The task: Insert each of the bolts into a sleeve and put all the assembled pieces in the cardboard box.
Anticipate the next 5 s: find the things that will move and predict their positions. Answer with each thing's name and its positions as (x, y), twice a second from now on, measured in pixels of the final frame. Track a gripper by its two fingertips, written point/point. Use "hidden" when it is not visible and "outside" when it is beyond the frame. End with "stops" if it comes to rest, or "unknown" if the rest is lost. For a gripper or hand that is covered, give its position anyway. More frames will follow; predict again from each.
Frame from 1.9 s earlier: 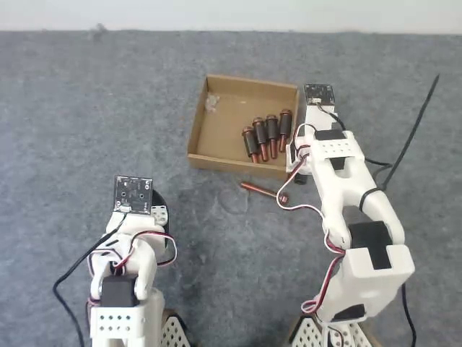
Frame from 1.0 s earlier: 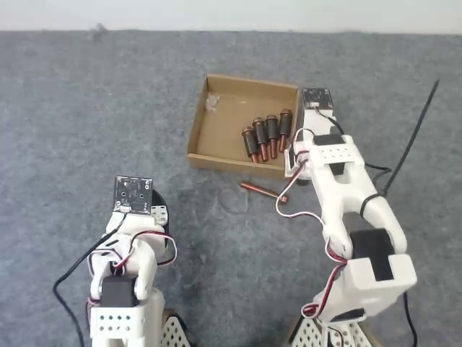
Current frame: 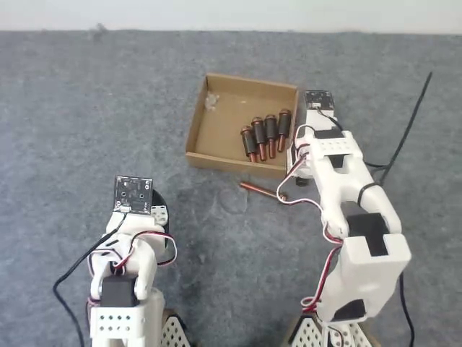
left gripper: (144, 190)/(149, 189) (144, 190)/(149, 189) (145, 183)/(150, 183) (177, 170)/(185, 173) (229, 178)/(238, 189) (250, 182)/(255, 200) (262, 184)/(264, 204) (265, 188)/(265, 198) (264, 191)/(264, 198) (250, 182)/(252, 188) (227, 165)/(232, 169)
right gripper: (297, 173)/(308, 173) (313, 191)/(324, 191) (323, 197)/(334, 197) (323, 193)/(334, 194) (332, 189)/(343, 192) (342, 187)/(353, 190) (349, 186)/(359, 190) (352, 187)/(362, 191) (351, 188)/(361, 193) (345, 188)/(355, 192) (335, 188)/(345, 191)

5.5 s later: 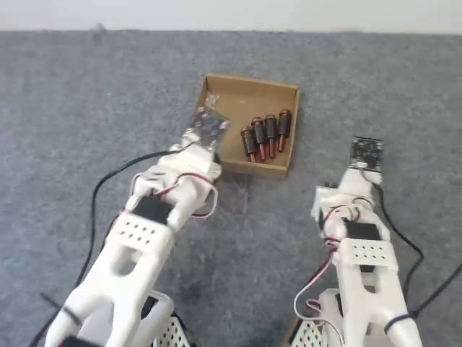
copper bolt: hidden (152, 148) (148, 144) (148, 144) (147, 140) (151, 134) (181, 126) (211, 135) (221, 141) (229, 147) (231, 158)
black sleeve: hidden (260, 187) (232, 153) (231, 162) (232, 175) (233, 186) (234, 186) (234, 186) (237, 185) stops
left gripper: (205, 148)/(212, 151) (147, 146)/(154, 145) (143, 143)/(152, 142) (143, 143)/(152, 142) (141, 140)/(150, 139) (146, 133)/(155, 133) (176, 124)/(186, 125) (206, 134)/(217, 136) (216, 140)/(226, 141) (223, 147)/(234, 148) (225, 157)/(236, 159)
right gripper: (325, 187)/(336, 189) (253, 189)/(265, 184) (226, 156)/(239, 150) (224, 164)/(237, 158) (225, 178)/(238, 171) (226, 190)/(240, 183) (227, 189)/(240, 182) (227, 189)/(241, 182) (230, 188)/(243, 181) stops

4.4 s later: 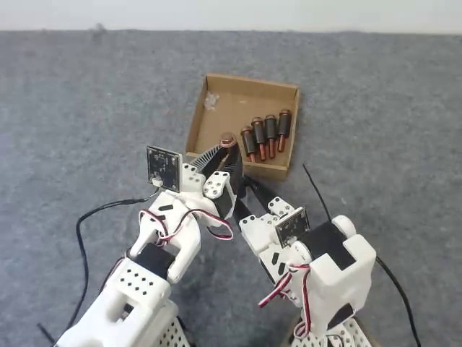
copper bolt: (228, 145) (230, 156) (232, 168) (235, 179) hidden hidden (243, 181) stops
left gripper: (223, 145)/(234, 146) (225, 155)/(236, 157) (227, 166)/(238, 168) (229, 176)/(240, 179) (219, 165)/(246, 169) (208, 153)/(252, 159) (174, 147)/(198, 149) (142, 157)/(148, 157) (132, 174)/(137, 173) (128, 189)/(134, 189) (125, 205)/(131, 204)

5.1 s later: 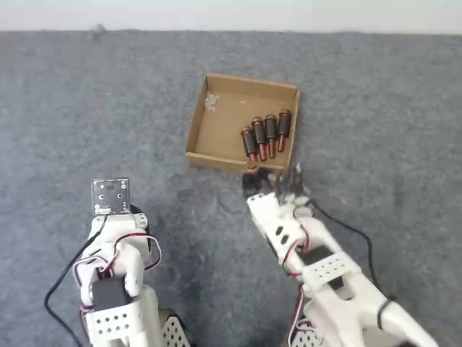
copper bolt: (251, 173) (261, 146) hidden hidden (274, 147) stops
black sleeve: (251, 177) (261, 147) hidden hidden (273, 144) stops
left gripper: (125, 205)/(131, 204) (125, 205)/(131, 204) (125, 205)/(131, 204) (125, 205)/(131, 204) (125, 205)/(131, 204) (125, 205)/(131, 204) (125, 205)/(131, 204) (125, 205)/(131, 204) (125, 205)/(131, 204) (126, 207)/(131, 206) (130, 215)/(136, 215)
right gripper: (245, 178)/(258, 173) (256, 147)/(269, 144) (262, 142)/(274, 139) (266, 139)/(279, 136) (265, 142)/(281, 138) (271, 144)/(289, 139) (293, 172)/(309, 167) (315, 195)/(323, 193) (315, 210)/(321, 209) (315, 236)/(320, 235) (315, 239)/(320, 239)

